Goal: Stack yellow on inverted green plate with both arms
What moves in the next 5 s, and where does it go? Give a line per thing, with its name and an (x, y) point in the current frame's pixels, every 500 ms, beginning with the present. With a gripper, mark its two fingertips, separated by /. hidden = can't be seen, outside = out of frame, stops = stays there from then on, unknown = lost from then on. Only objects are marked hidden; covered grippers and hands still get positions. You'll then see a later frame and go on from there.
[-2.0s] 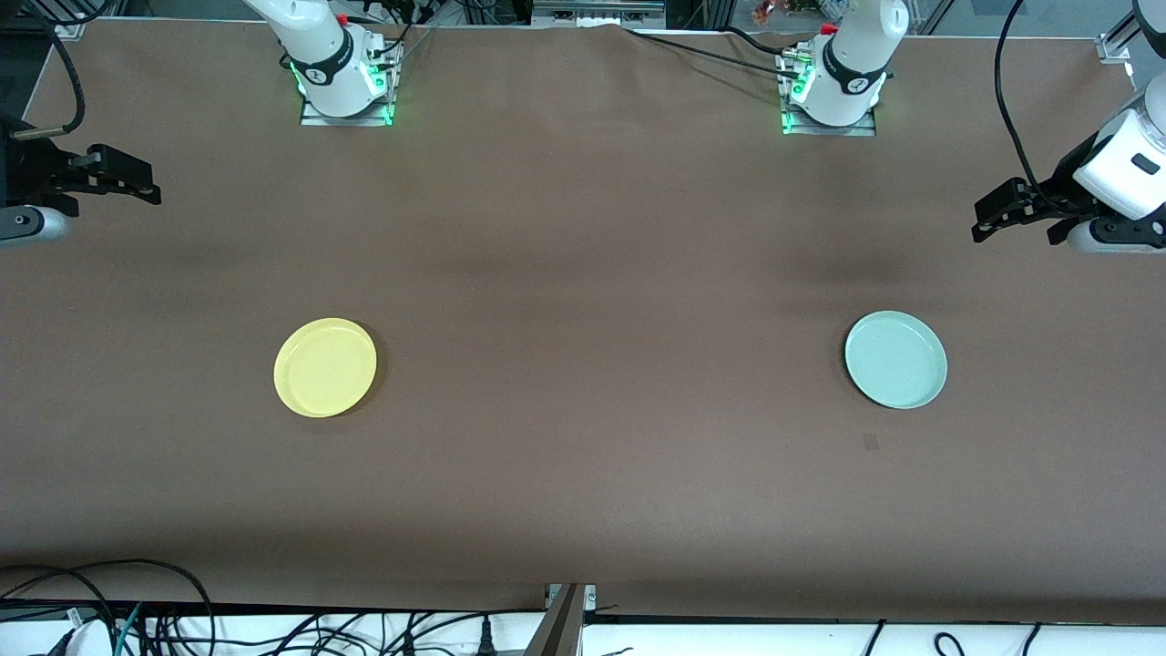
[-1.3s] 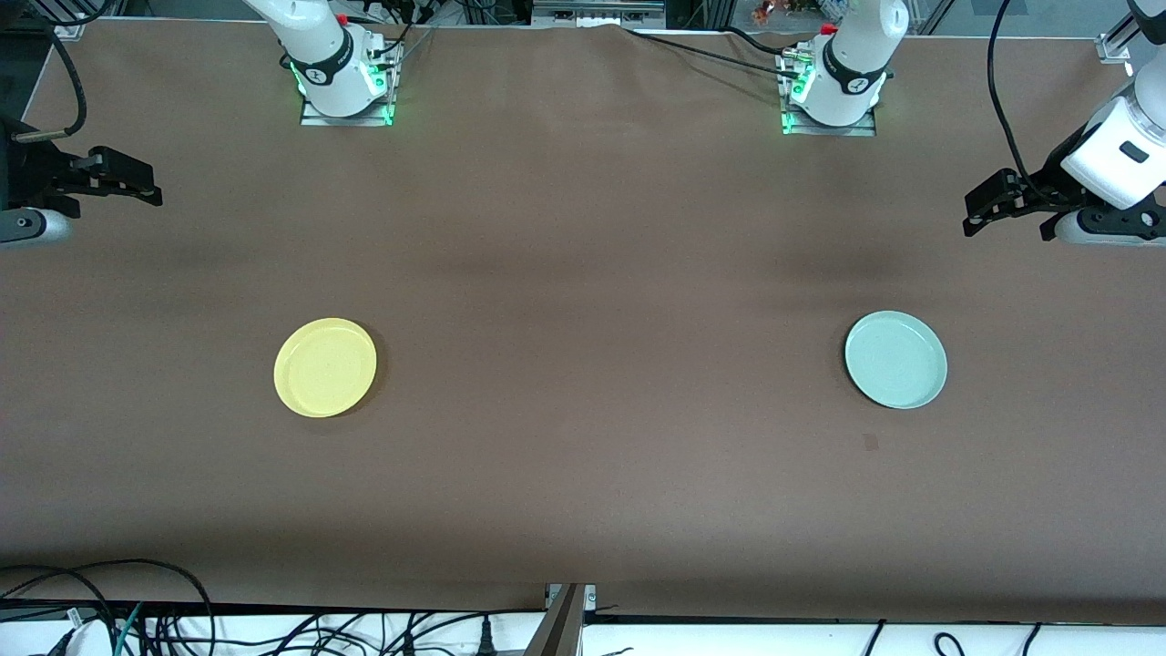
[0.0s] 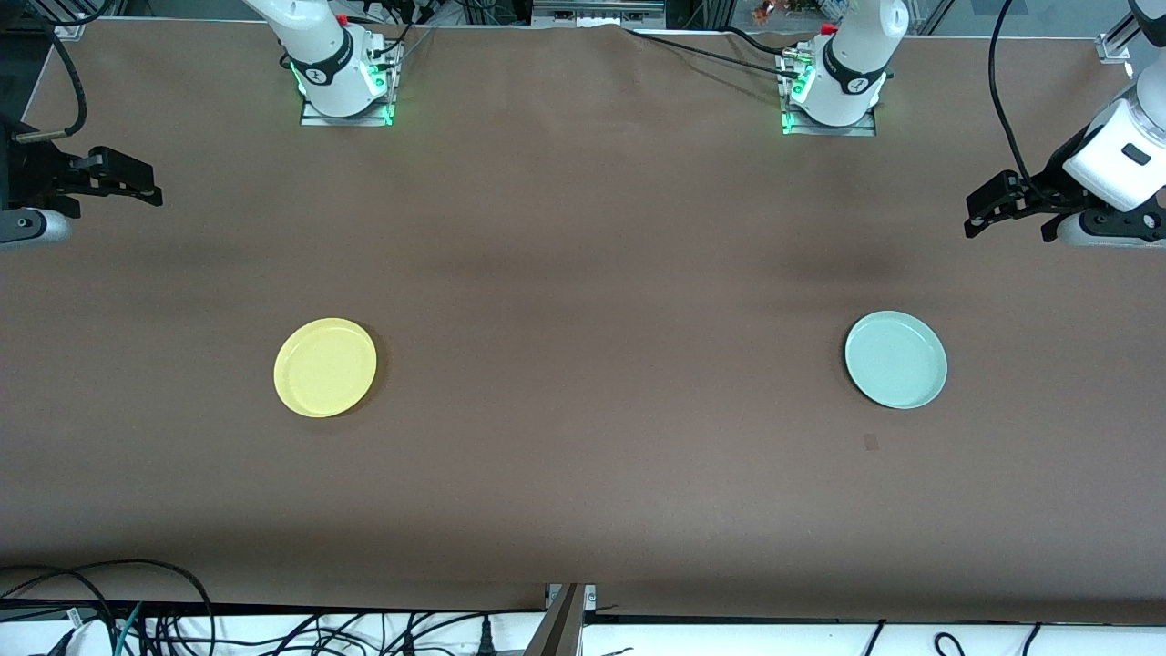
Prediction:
robot's left gripper: (969, 231)/(1041, 234) (969, 231)/(1041, 234) (972, 235)/(1044, 238) (985, 252)/(1058, 255) (962, 257)/(1031, 261) (980, 229)/(1054, 232) (961, 237)/(1030, 238) (961, 236)/(1030, 236) (962, 238)/(1030, 237) (952, 257)/(1018, 256) (934, 336)/(987, 332)
robot's right gripper: (78, 209)/(153, 198) (78, 209)/(152, 198) (77, 209)/(152, 198) (77, 211)/(151, 200) (78, 213)/(152, 202) (79, 224)/(153, 213) (88, 235)/(159, 225) (91, 250)/(161, 241) (107, 287)/(173, 280) (144, 331)/(203, 326) (202, 351)/(254, 346)

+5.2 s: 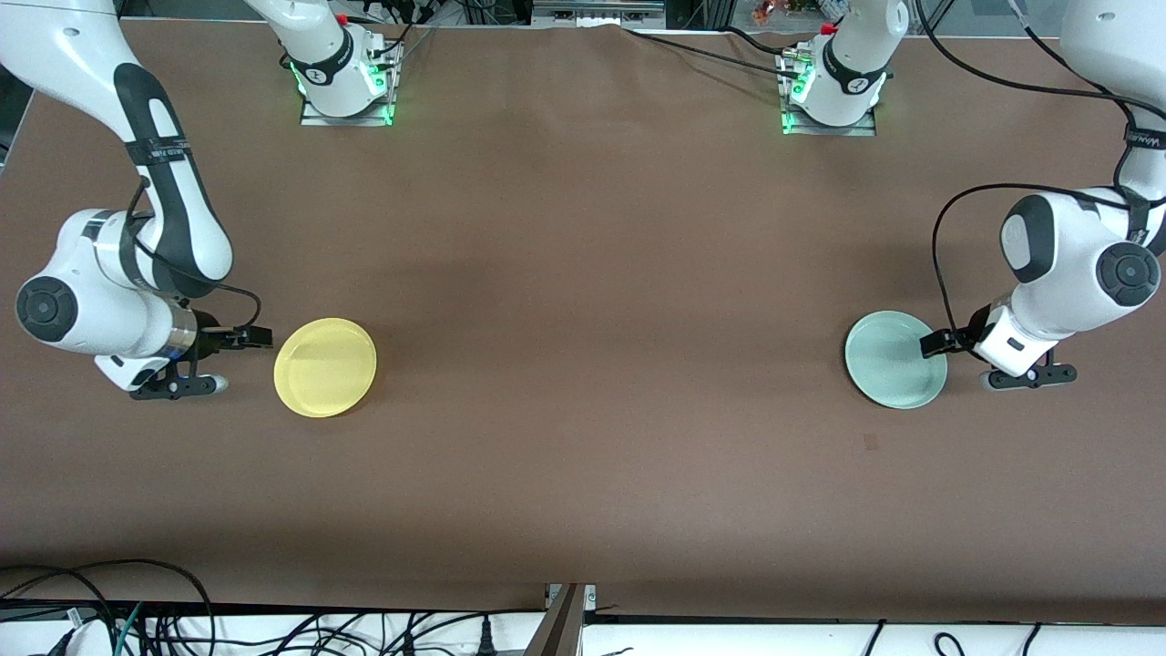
yellow plate: (326, 366) (326, 366) (326, 366) (326, 366) (324, 363) (322, 361) (321, 361) (317, 358) (293, 344) (268, 324) (262, 316)
pale green plate: (896, 359) (896, 359) (896, 359) (898, 359) (892, 366) (849, 374) (789, 381) (732, 382) (688, 360) (625, 324) (613, 318)
robot's left gripper: (925, 353)/(975, 348) (926, 354)/(975, 350) (920, 354)/(967, 350) (930, 352)/(957, 351) (938, 361)/(942, 361) (925, 379)/(927, 379) (833, 374)/(835, 374) (774, 375)/(776, 375) (715, 348)/(716, 348) (641, 304)/(642, 304) (617, 292)/(617, 291)
robot's right gripper: (220, 349)/(269, 345) (246, 345)/(291, 344) (257, 347)/(300, 348) (262, 347)/(301, 349) (282, 350)/(290, 350) (283, 350)/(289, 350) (284, 355)/(286, 355) (268, 356)/(269, 356) (238, 345)/(240, 345) (211, 331)/(212, 331) (189, 317)/(190, 317)

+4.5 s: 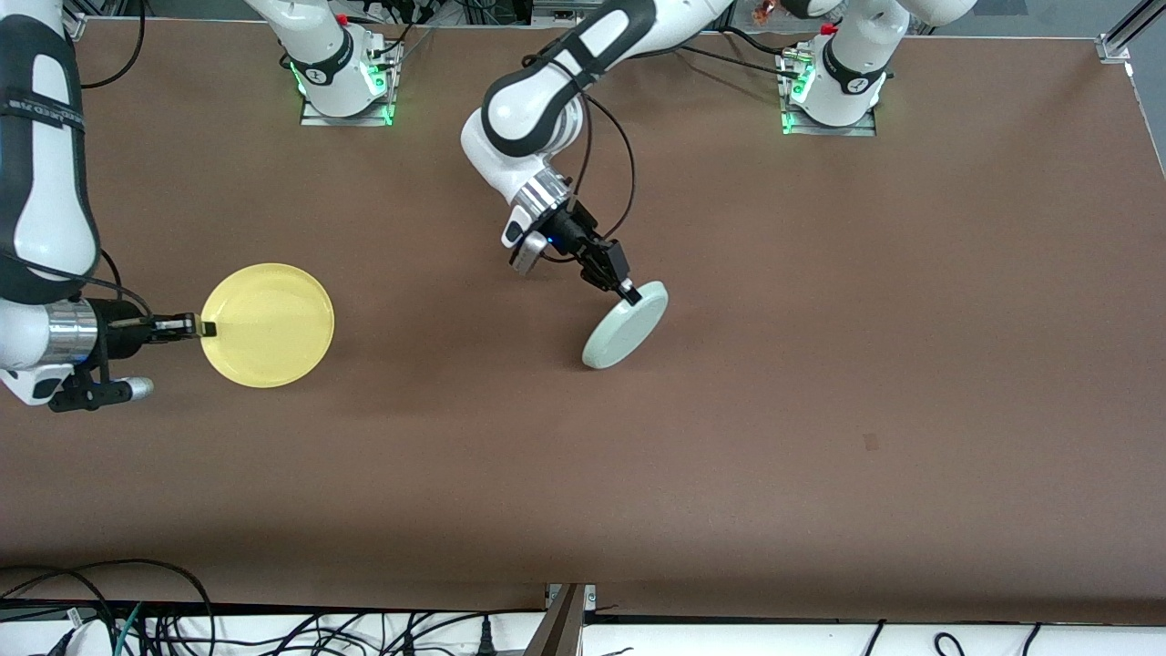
yellow plate: (268, 324) (262, 316) (259, 309) (268, 307) (278, 307) (292, 309) (310, 312) (375, 327) (453, 322) (521, 309) (561, 286)
pale green plate: (625, 324) (613, 318) (602, 311) (589, 300) (576, 289) stops
robot's left gripper: (640, 304)/(641, 303) (617, 291)/(617, 291) (608, 290)/(612, 283) (579, 263)/(592, 243) (541, 242)/(568, 229) (514, 257)/(551, 249) (513, 290)/(561, 282) (550, 313)/(610, 310) (629, 304)/(696, 306) (778, 273)/(857, 282) (907, 208)/(996, 216)
robot's right gripper: (210, 331)/(212, 330) (189, 317)/(190, 317) (201, 317)/(203, 317) (210, 317)/(211, 316) (219, 315)/(221, 315) (222, 314)/(224, 313) (257, 325)/(258, 325) (325, 339)/(326, 338) (402, 338)/(403, 338) (476, 311)/(477, 311) (526, 281)/(527, 281)

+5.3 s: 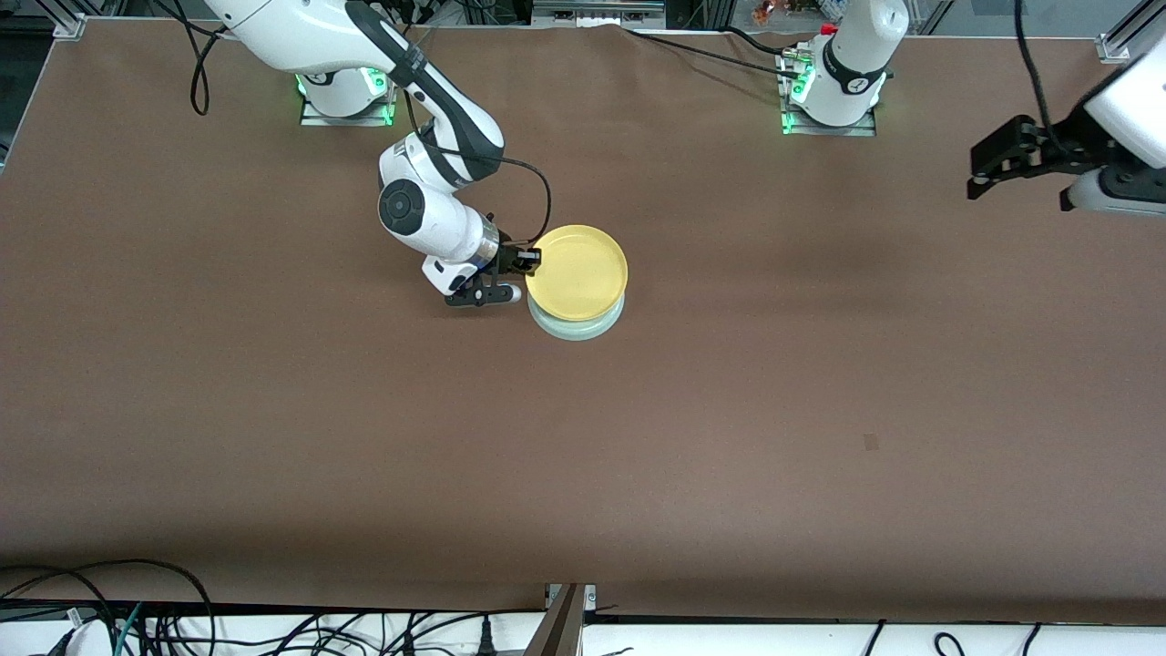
robot's left gripper: (971, 191)/(1057, 201) (985, 211)/(1064, 220) (991, 206)/(1068, 213) (1015, 219)/(1094, 223) (1011, 253)/(1089, 257) stops
robot's right gripper: (531, 274)/(532, 273) (531, 277)/(532, 277) (531, 285)/(532, 285) (530, 287)/(531, 287) (532, 288)/(533, 287) (526, 291)/(537, 290) (458, 310)/(504, 307) (287, 330)/(344, 323) (169, 291)/(233, 284) (89, 220)/(163, 213) (74, 194)/(148, 190)

